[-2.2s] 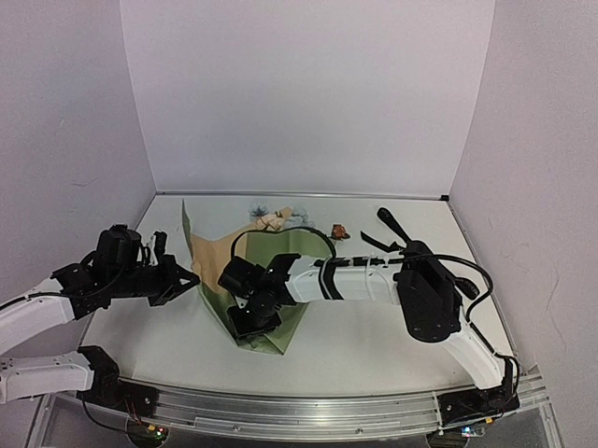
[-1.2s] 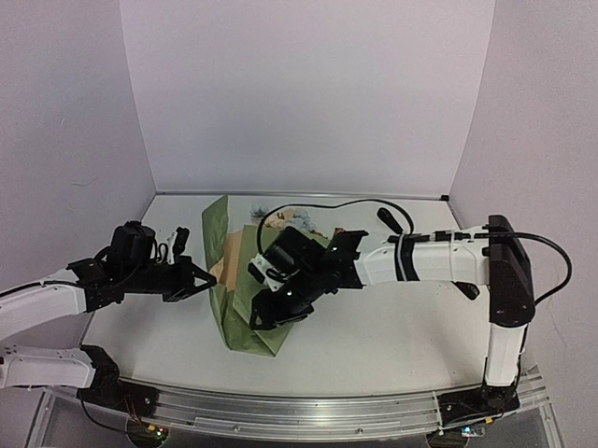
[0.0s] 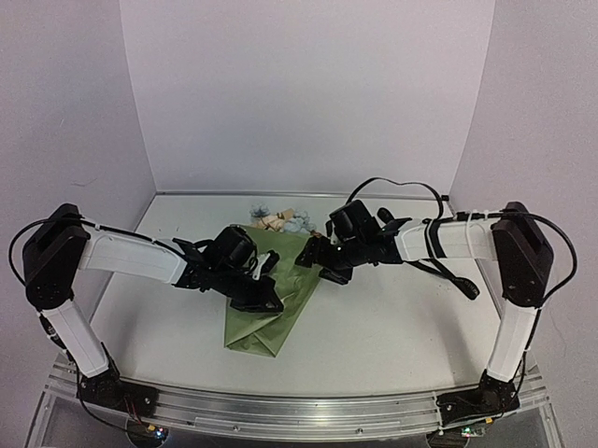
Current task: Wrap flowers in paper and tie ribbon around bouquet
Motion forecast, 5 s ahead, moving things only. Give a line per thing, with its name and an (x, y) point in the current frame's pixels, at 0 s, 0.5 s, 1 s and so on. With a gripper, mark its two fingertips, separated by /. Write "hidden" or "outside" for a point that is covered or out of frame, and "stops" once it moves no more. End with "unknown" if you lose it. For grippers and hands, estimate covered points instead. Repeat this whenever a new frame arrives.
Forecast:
green paper-wrapped flower bouquet: (271, 273) (274, 273) (279, 273) (281, 273) stops
left gripper: (284, 307)/(282, 311) (290, 307)/(288, 311) (284, 296)/(282, 300) (280, 303)/(278, 306) (280, 316)/(278, 320) (283, 319)/(281, 323) (285, 319)/(283, 323) (285, 318)/(283, 323) (282, 317)/(280, 321) (274, 333)/(271, 337) (270, 343)/(267, 348)
right gripper: (296, 263)/(320, 274) (304, 269)/(311, 273) (310, 267)/(317, 272) (314, 266)/(321, 270) (316, 268)/(325, 271) (324, 268)/(339, 273) (316, 289)/(330, 294) (304, 314)/(313, 318) (307, 318)/(313, 321) stops

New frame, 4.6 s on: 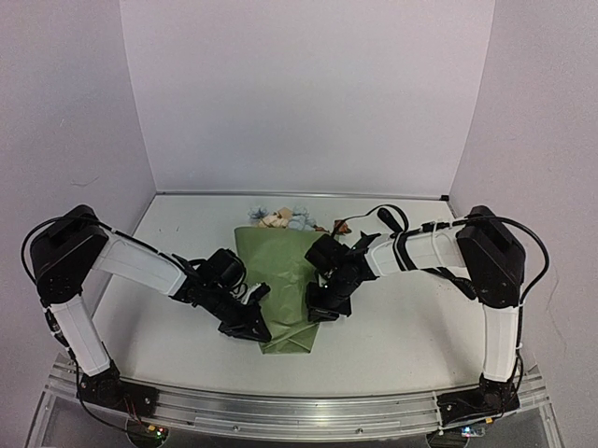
left gripper: (272, 338)/(269, 342) (269, 344)/(266, 349) (262, 340)/(259, 345) (264, 331)/(259, 337) (266, 322)/(260, 328) (267, 311)/(261, 317) (267, 293)/(261, 300) (265, 275)/(260, 282) (259, 254)/(254, 262) (250, 234)/(246, 242) (243, 226)/(238, 233)

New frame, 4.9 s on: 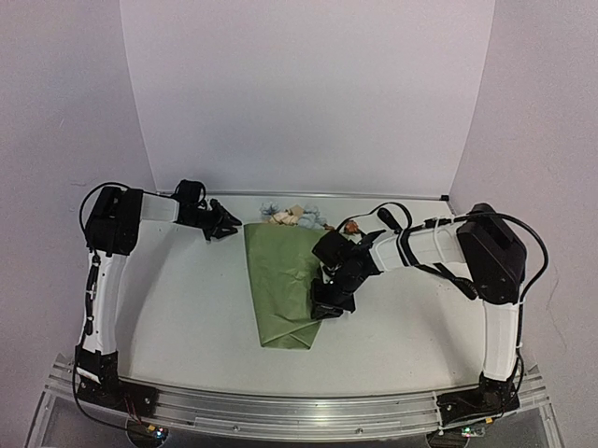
black printed ribbon: (420, 258) (420, 258) (420, 258) (420, 258) (420, 258) (420, 258) (421, 258) (421, 259) (421, 259) (421, 260) (421, 272)
left gripper: (242, 223)/(237, 231) (246, 236)/(240, 244) (250, 248)/(243, 257) (255, 259)/(246, 268) (260, 255)/(252, 264) (266, 251)/(258, 260) (263, 241)/(254, 250) (260, 229)/(251, 238) (260, 228)/(250, 237) (259, 230)/(249, 238) (290, 241)/(283, 247)
right gripper: (311, 317)/(317, 319) (329, 303)/(340, 306) (346, 289)/(363, 293) (363, 275)/(384, 281) (384, 261)/(401, 270) (404, 246)/(417, 258) (408, 252)/(416, 260) (409, 255)/(420, 262) (411, 252)/(426, 260) (417, 255)/(423, 259) (398, 258)/(402, 262)

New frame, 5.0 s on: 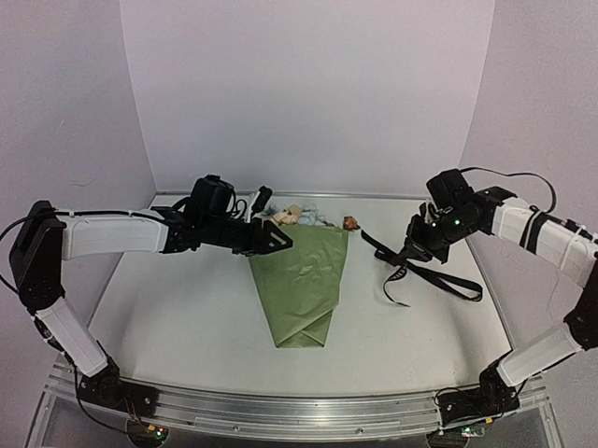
black printed ribbon: (420, 273) (414, 276) (408, 276) (406, 275) (399, 272) (393, 272) (376, 275) (366, 277) (364, 278) (363, 278) (354, 268)
left gripper: (292, 242)/(286, 247) (326, 259)/(320, 265) (340, 286)/(334, 294) (341, 292)/(337, 298) (338, 267)/(335, 272) (314, 257)/(312, 263) (266, 260)/(264, 265) (238, 261)/(236, 265) (235, 258)/(233, 262) (231, 254)/(230, 258) (206, 236)/(205, 241)
right gripper: (397, 259)/(401, 262) (369, 249)/(374, 255) (352, 271)/(358, 275) (344, 268)/(353, 284) (340, 258)/(350, 286) (352, 252)/(369, 262) (409, 269)/(430, 282) (443, 280)/(465, 295) (450, 281)/(467, 294) (457, 282)/(469, 293) (472, 262)/(480, 271)

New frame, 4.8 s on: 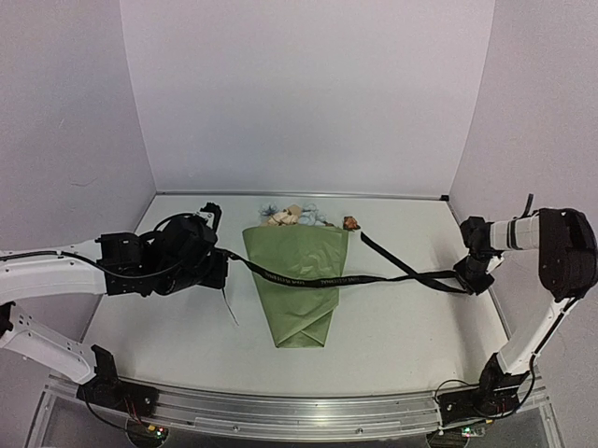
black printed ribbon: (363, 278) (344, 256) (326, 235) (325, 302) (296, 334) (293, 343) (283, 343) (283, 343) (284, 343) stops
left gripper: (230, 253)/(228, 257) (179, 217)/(179, 222) (129, 182)/(130, 188) (163, 252)/(161, 258) (121, 270)/(118, 275) (126, 273)/(122, 274) (143, 246)/(128, 225) (209, 264)/(196, 247) (211, 274)/(197, 258) (212, 284)/(198, 269) (208, 294)/(195, 280)
right gripper: (461, 283)/(470, 293) (485, 238)/(491, 246) (509, 192)/(513, 199) (435, 271)/(441, 273) (425, 315)/(431, 319) (404, 333)/(416, 335) (423, 329)/(464, 330) (430, 332)/(465, 348) (442, 333)/(466, 344) (454, 335)/(467, 341) (466, 331)/(474, 336)

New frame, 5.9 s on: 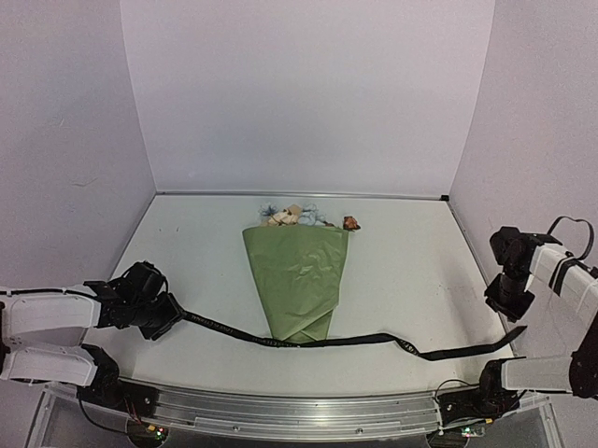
green paper-wrapped flower bouquet: (297, 269) (297, 269) (297, 269) (297, 269) (297, 268) (295, 266) (293, 264) (294, 263) (296, 269) (298, 283) (298, 293)
left gripper: (184, 314)/(173, 299) (208, 300)/(194, 294) (232, 286)/(215, 290) (257, 273)/(236, 285) (267, 277)/(249, 291) (273, 282)/(256, 295) (275, 281)/(259, 293) (277, 281)/(261, 291) (274, 285)/(261, 294) (270, 294)/(260, 302) (268, 301)/(259, 309)
right gripper: (491, 306)/(512, 321) (441, 301)/(463, 315) (390, 297)/(414, 309) (339, 292)/(365, 303) (323, 296)/(344, 305) (319, 299)/(333, 304) (320, 296)/(330, 298) (321, 293)/(330, 295) (323, 300)/(332, 301) (326, 315)/(335, 317) (329, 325)/(338, 326)

